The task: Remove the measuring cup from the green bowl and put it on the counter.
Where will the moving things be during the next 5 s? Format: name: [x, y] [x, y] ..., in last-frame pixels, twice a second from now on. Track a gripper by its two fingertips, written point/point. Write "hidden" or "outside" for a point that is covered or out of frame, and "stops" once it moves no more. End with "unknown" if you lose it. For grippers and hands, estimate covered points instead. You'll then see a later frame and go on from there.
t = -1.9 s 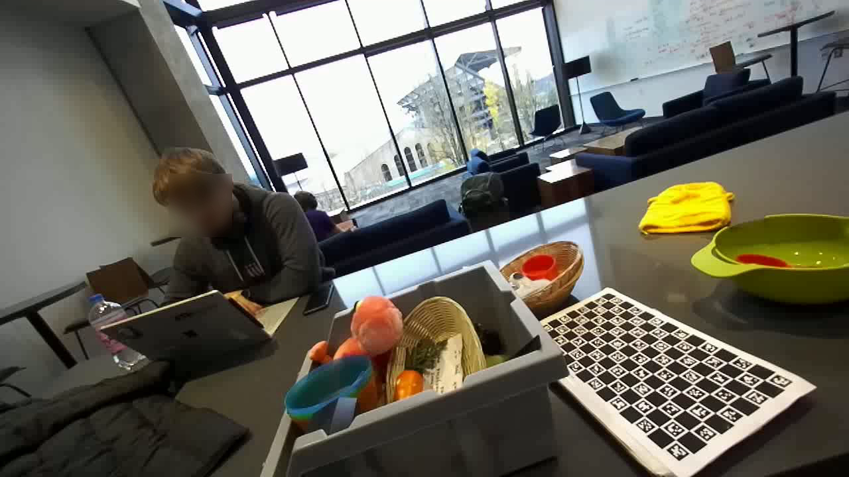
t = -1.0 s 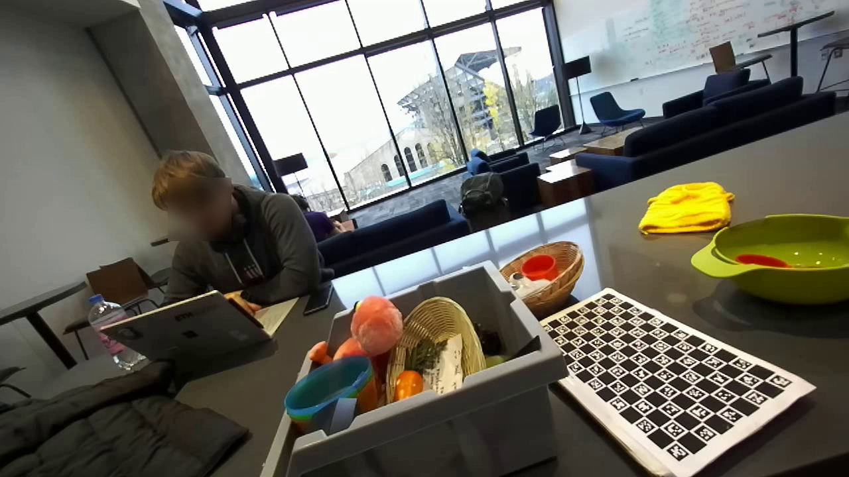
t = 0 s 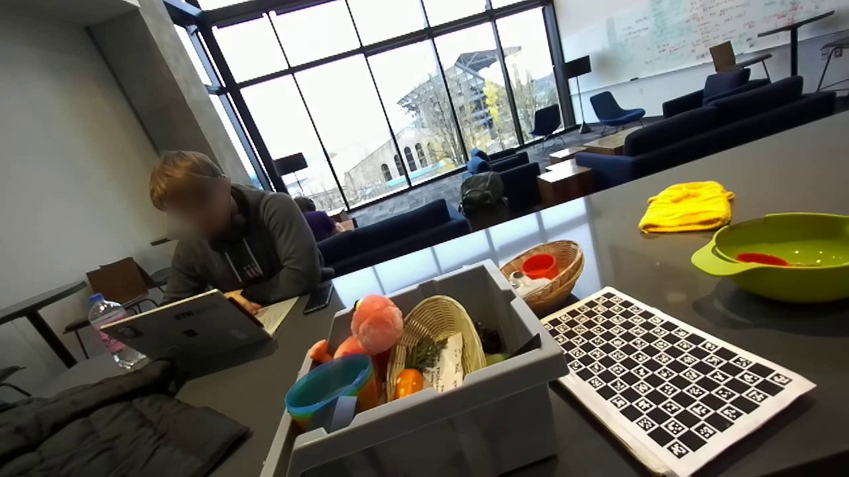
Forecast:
black robot gripper: outside outside outside outside outside outside outside [834, 148]/[848, 182] [812, 148]/[848, 182] [786, 155]/[847, 188] [786, 131]/[839, 161]

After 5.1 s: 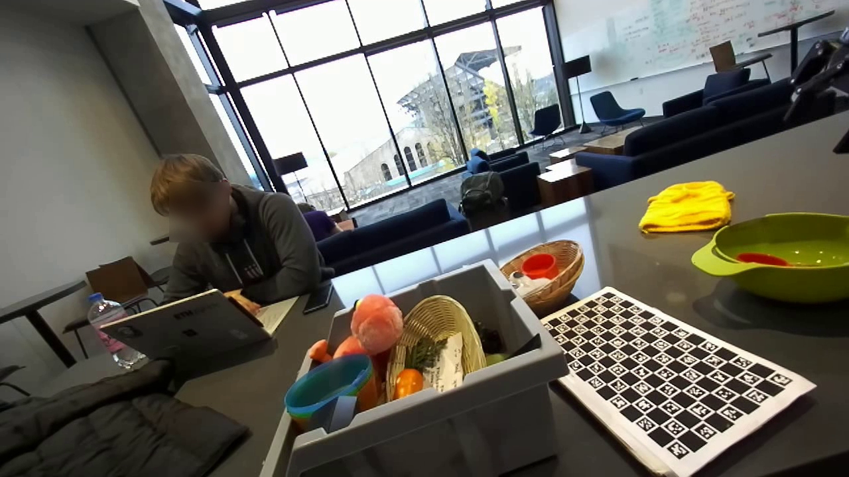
black robot gripper: [788, 122]/[837, 151] [795, 114]/[842, 144] [795, 115]/[842, 144] [808, 148]/[848, 175] [809, 187]/[848, 212] [817, 193]/[848, 219] [825, 193]/[848, 221] [806, 186]/[842, 213] [779, 185]/[814, 210] [768, 194]/[799, 218] [769, 205]/[797, 230]

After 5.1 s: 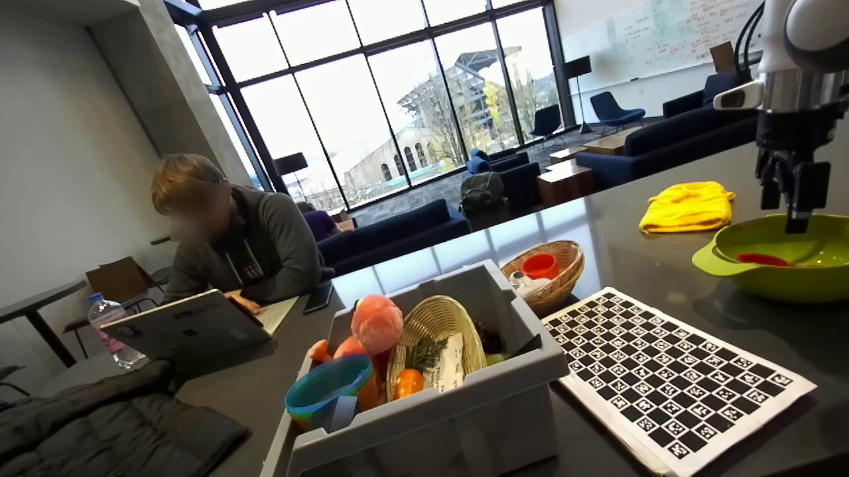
red measuring cup: [765, 269] [765, 269] [765, 269] [765, 269] [765, 269] [765, 269] [765, 269] [765, 269] [772, 270] [774, 262] [773, 250]
black robot gripper: [769, 208]/[796, 233] [767, 215]/[790, 241] [765, 221]/[784, 248] [763, 227]/[779, 254] [762, 228]/[779, 256] [760, 233]/[779, 261] [762, 241]/[778, 266] [763, 251]/[770, 262] [765, 255]/[769, 260] [764, 247]/[768, 251] [763, 235]/[767, 238]

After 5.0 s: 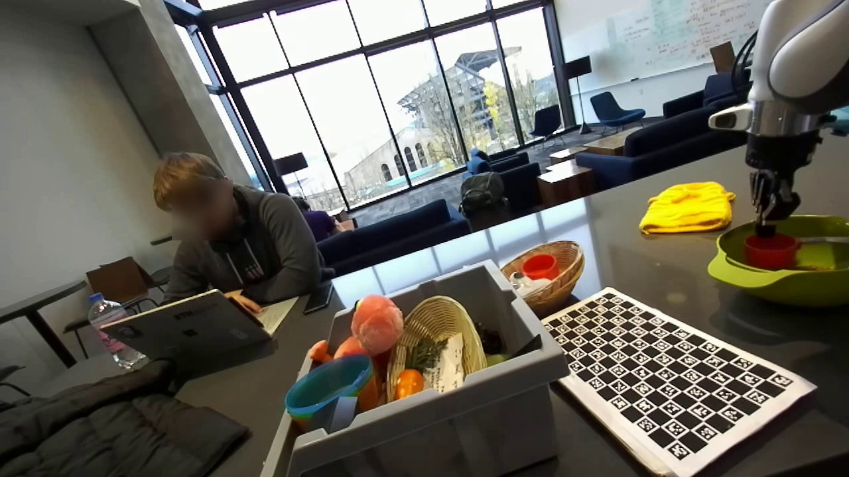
red measuring cup: [773, 250] [768, 222] [775, 191] [809, 169] hidden hidden hidden hidden hidden hidden hidden
black robot gripper: [763, 235]/[767, 238] [758, 207]/[762, 211] [761, 179]/[765, 183] [798, 156]/[802, 160] outside outside outside outside outside outside outside

